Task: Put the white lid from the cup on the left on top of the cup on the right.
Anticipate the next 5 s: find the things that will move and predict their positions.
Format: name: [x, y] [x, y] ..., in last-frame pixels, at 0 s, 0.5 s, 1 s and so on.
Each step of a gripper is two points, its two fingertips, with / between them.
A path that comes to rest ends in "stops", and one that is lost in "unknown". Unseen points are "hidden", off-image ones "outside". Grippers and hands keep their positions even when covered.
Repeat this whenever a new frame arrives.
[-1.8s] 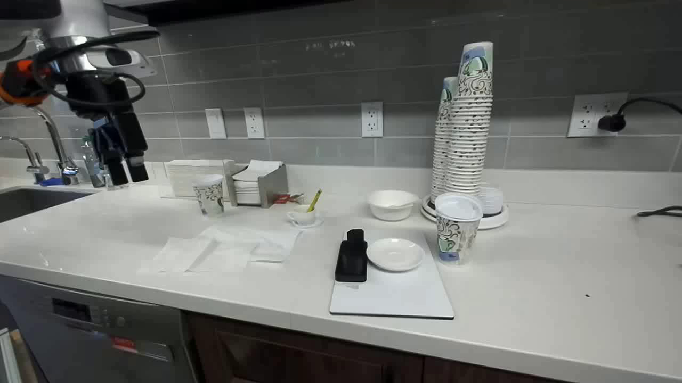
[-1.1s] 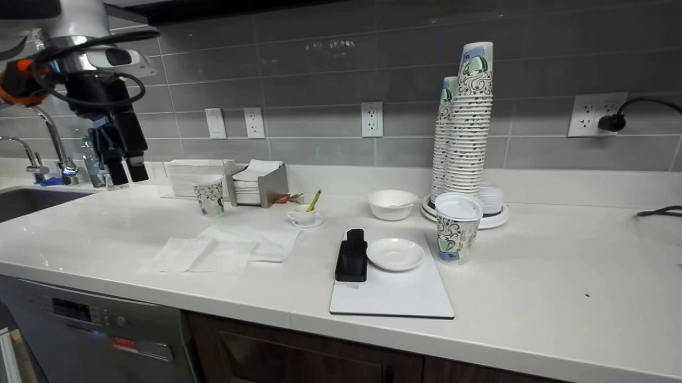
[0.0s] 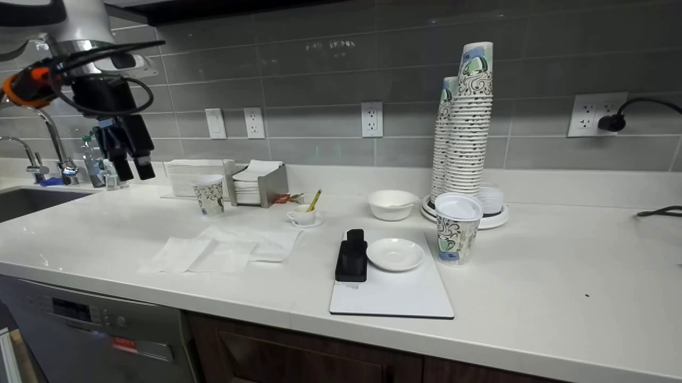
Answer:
white plastic lid: [208, 180] [208, 180] [208, 180] [208, 180] [208, 180] [208, 180] [206, 181] [205, 179] [206, 176] [211, 147] [217, 114]
gripper: [149, 178]/[130, 179] [170, 177]/[151, 168] [192, 173]/[177, 162] [192, 181]/[172, 179] [191, 169]/[166, 175] [202, 170]/[175, 176] [202, 182]/[181, 186] [196, 179]/[189, 181] [194, 176]/[193, 176] [193, 158]/[193, 158] [200, 116]/[200, 116]

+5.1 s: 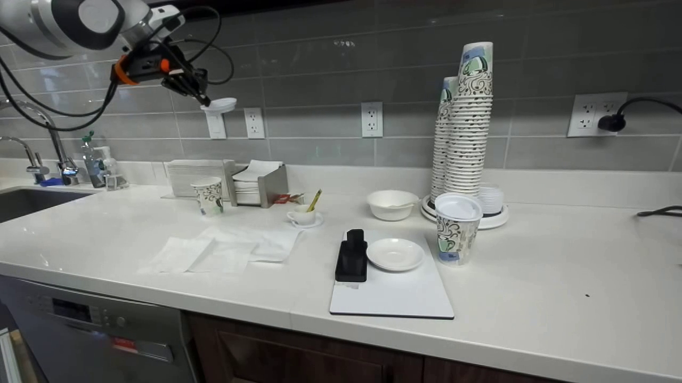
white plastic lid: [218, 105] [256, 92] [294, 102] [311, 107] [319, 112] [347, 137] [378, 169] [397, 181] [428, 167] [448, 168] [462, 178]
gripper: [208, 104]/[208, 104] [250, 85]/[249, 85] [292, 94]/[292, 94] [297, 97]/[297, 97] [308, 100]/[307, 100] [341, 127]/[340, 127] [374, 158]/[374, 158] [393, 172]/[393, 172] [421, 159]/[421, 159] [443, 156]/[442, 156] [457, 162]/[457, 162]

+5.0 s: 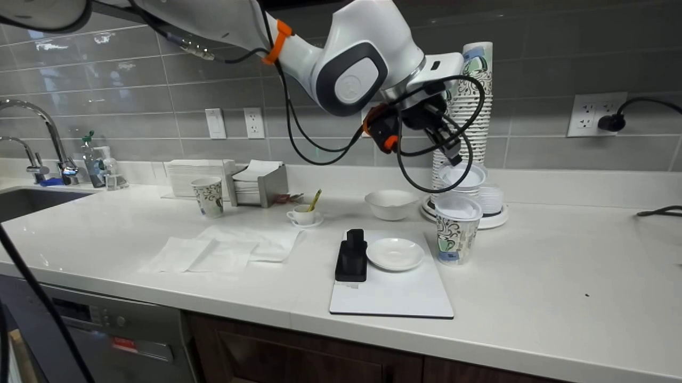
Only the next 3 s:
white plastic lid: [462, 178] [461, 189] [460, 199] stops
gripper: [457, 162]/[457, 162] [456, 174]/[455, 174] [459, 182]/[459, 182] [461, 187]/[455, 180] [414, 165]/[401, 152] [361, 155]/[343, 153] [317, 157]/[298, 155]

